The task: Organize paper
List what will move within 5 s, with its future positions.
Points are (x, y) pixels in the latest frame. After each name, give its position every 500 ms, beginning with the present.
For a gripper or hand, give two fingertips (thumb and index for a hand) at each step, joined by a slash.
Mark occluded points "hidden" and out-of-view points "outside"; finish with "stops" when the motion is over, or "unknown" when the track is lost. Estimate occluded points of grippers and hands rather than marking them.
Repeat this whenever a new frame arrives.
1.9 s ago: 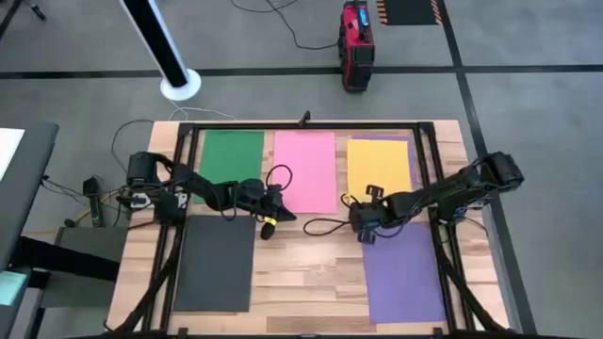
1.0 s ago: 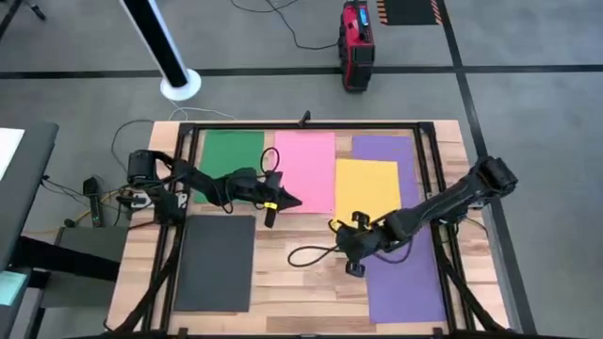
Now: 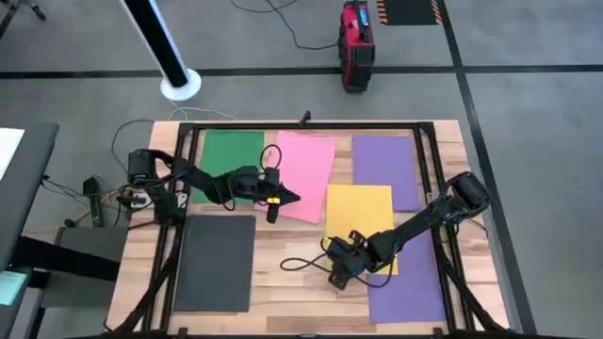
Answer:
yellow paper sheet: (361, 228) (358, 230) (356, 233) (355, 239) (354, 247) (350, 253) (347, 257) (347, 258) (333, 264) (322, 265) (320, 265)
left gripper: (301, 200)/(300, 197) (297, 214)/(296, 212) (296, 221)/(295, 218) (300, 218)/(299, 215) (303, 220)/(303, 217) (301, 230)/(301, 227) (310, 250)/(310, 247) (323, 259)/(323, 256) (312, 269)/(313, 266) (297, 275)/(298, 272) (303, 268)/(304, 265)
right gripper: (334, 258)/(336, 262) (331, 260)/(333, 264) (328, 262)/(330, 266) (327, 267)/(328, 271) (326, 272)/(328, 276) (324, 271)/(326, 275) (330, 267)/(333, 273) (346, 259)/(347, 263) (354, 254)/(355, 257) stops
hand on the left: outside outside outside outside outside outside (98, 42)/(105, 50) (199, 47)/(204, 57) (278, 30)/(281, 45) (341, 15)/(348, 36) (282, 12)/(279, 27)
hand on the right: outside outside outside outside outside outside (104, 11)/(114, 19) (203, 10)/(210, 19) (318, 21)/(323, 31) (352, 30)/(346, 46) (357, 11)/(339, 23)

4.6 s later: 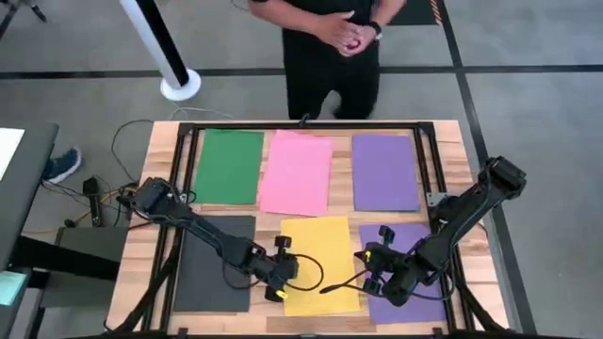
yellow paper sheet: (320, 265) (320, 266) (314, 270) (308, 274) stops
left gripper: (295, 276)/(296, 273) (305, 266)/(306, 263) (301, 246)/(301, 243) (297, 226)/(297, 223) (294, 213)/(294, 210) (295, 209)/(295, 207) (296, 206)/(296, 203) (300, 204)/(300, 201) (307, 202)/(307, 199) (314, 201)/(314, 198) (319, 202)/(319, 199)
hand on the left: (353, 13)/(361, 35) (265, 11)/(259, 24) (242, 17)/(232, 30) (220, 24)/(205, 35) (206, 27)/(188, 38) outside outside outside outside outside outside
hand on the right: (354, 32)/(345, 49) (357, 6)/(337, 16) (343, 5)/(324, 14) (329, 3)/(311, 12) (320, 3)/(303, 11) outside outside outside outside outside outside

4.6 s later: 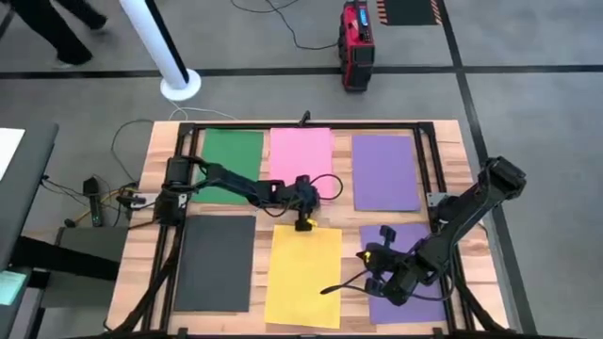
left gripper: (316, 201)/(316, 198) (320, 202)/(320, 199) (323, 202)/(323, 199) (322, 206)/(322, 203) (320, 216)/(320, 213) (318, 226)/(318, 223) (314, 232)/(314, 229) (306, 226)/(306, 223) (304, 221)/(304, 218) stops
right gripper: (356, 253)/(357, 256) (356, 254)/(357, 257) (356, 254)/(357, 257) (356, 253)/(357, 256) (357, 250)/(358, 253) (357, 247)/(358, 250) (357, 241)/(357, 244) (362, 221)/(362, 225) (363, 211)/(364, 218) stops

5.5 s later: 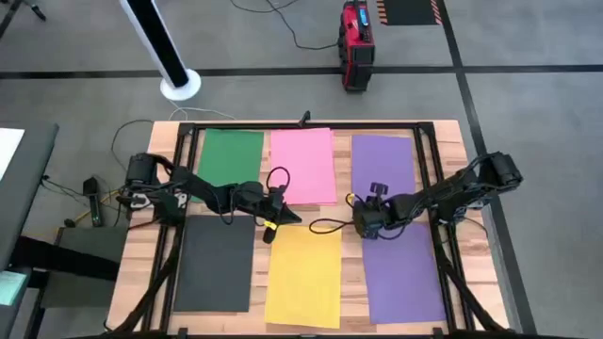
purple paper sheet: (383, 173) (383, 173) (383, 173) (383, 177) (383, 181) (383, 182) (382, 183) (379, 191) (386, 216) (395, 246) (401, 266)
right gripper: (361, 209)/(362, 217) (361, 209)/(362, 217) (361, 210)/(362, 218) (360, 214)/(361, 223) (359, 218)/(360, 228) (357, 217)/(358, 225) (355, 219)/(356, 224) (352, 226)/(353, 230) (362, 247)/(364, 251) (373, 272)/(375, 276) (379, 293)/(381, 297)

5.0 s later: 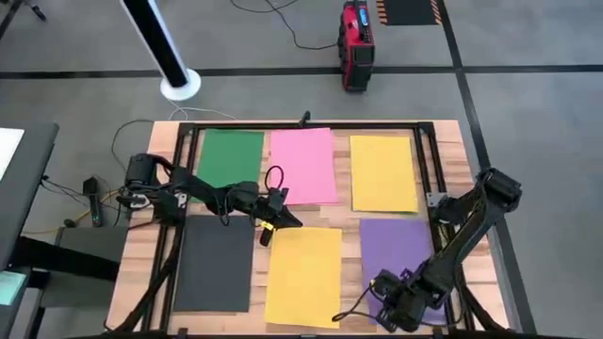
left gripper: (303, 226)/(303, 223) (303, 226)/(303, 223) (303, 226)/(303, 223) (304, 223)/(304, 221) (305, 221)/(305, 218) (303, 219)/(302, 217) (303, 203)/(302, 201) stops
right gripper: (379, 293)/(381, 297) (381, 298)/(383, 301) (380, 295)/(383, 300) (373, 277)/(375, 282) (366, 259)/(367, 263) (361, 239)/(362, 242) (362, 221)/(363, 224) (379, 213)/(380, 218) stops

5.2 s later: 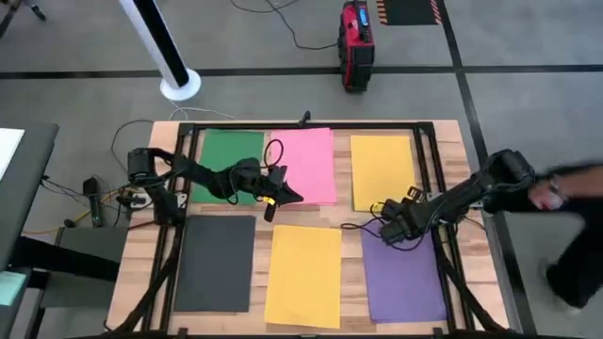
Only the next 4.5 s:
yellow paper sheet: (383, 172) (383, 169) (378, 174) (374, 179) (375, 178) (375, 178) (375, 179) (367, 185) (336, 201) (318, 236)
left gripper: (303, 201)/(303, 198) (303, 201)/(303, 198) (302, 198)/(302, 195) (301, 196)/(301, 193) (297, 195)/(296, 192) (294, 194)/(293, 191) (293, 195)/(292, 192) (294, 198)/(293, 195) (297, 202)/(296, 199) (297, 208)/(296, 205)
right gripper: (381, 209)/(381, 217) (382, 205)/(382, 212) (375, 210)/(376, 217) (369, 216)/(370, 221) (362, 216)/(362, 223) (356, 216)/(356, 224) (355, 215)/(355, 221) (350, 220)/(351, 224) (338, 236)/(339, 240) (318, 271)/(319, 275)
hand on the right: (531, 195)/(538, 206) (469, 66)/(477, 73) outside outside outside outside outside outside outside outside

